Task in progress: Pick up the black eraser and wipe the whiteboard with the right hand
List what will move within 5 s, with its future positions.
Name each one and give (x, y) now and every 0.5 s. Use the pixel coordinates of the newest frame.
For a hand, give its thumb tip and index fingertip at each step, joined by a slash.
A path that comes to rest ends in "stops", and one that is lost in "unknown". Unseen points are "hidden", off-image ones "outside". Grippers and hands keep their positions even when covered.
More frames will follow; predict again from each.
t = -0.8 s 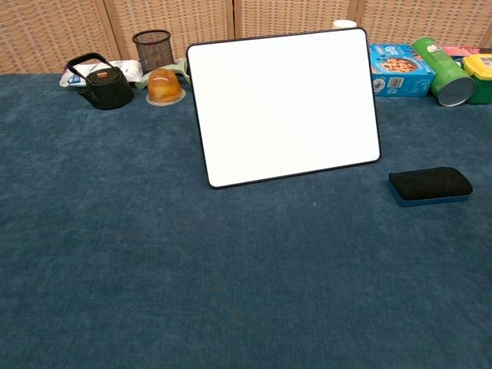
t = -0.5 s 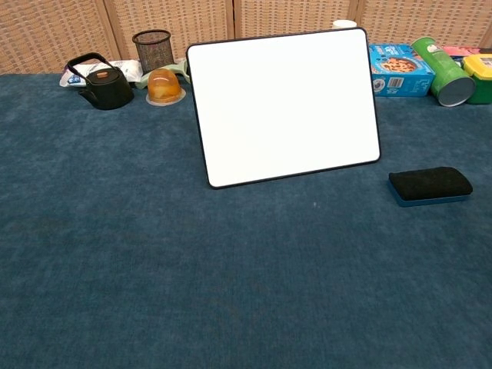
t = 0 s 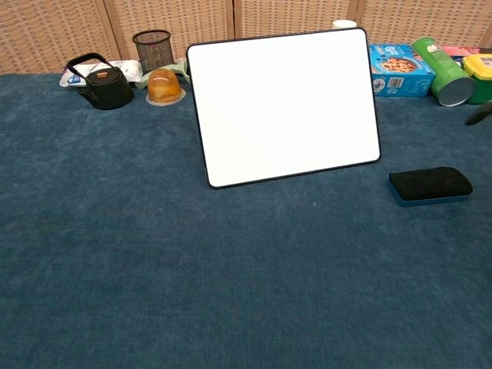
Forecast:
black eraser with blue base: (430, 186) (430, 186) (430, 186) (422, 185) (422, 170) (388, 93) (322, 76) (291, 67) (306, 83) (329, 87) (344, 85)
right robot hand: (490, 188)/(467, 123) (463, 203)/(427, 145) (451, 202)/(425, 158) (434, 202)/(422, 168) (431, 189)/(427, 156) (397, 117)/(398, 80) (334, 96)/(328, 58) (302, 86)/(295, 50) (313, 104)/(314, 73) (334, 107)/(342, 79) (345, 104)/(357, 78)

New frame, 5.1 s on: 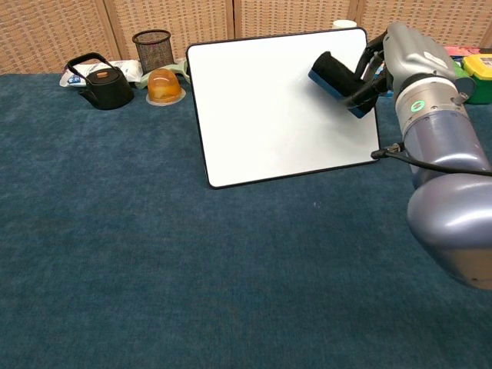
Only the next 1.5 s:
black eraser with blue base: (344, 85) (324, 85) (321, 111) (321, 111)
right robot hand: (344, 103)/(357, 78) (337, 111)/(331, 73) (321, 121)/(335, 55) (343, 108)/(353, 32)

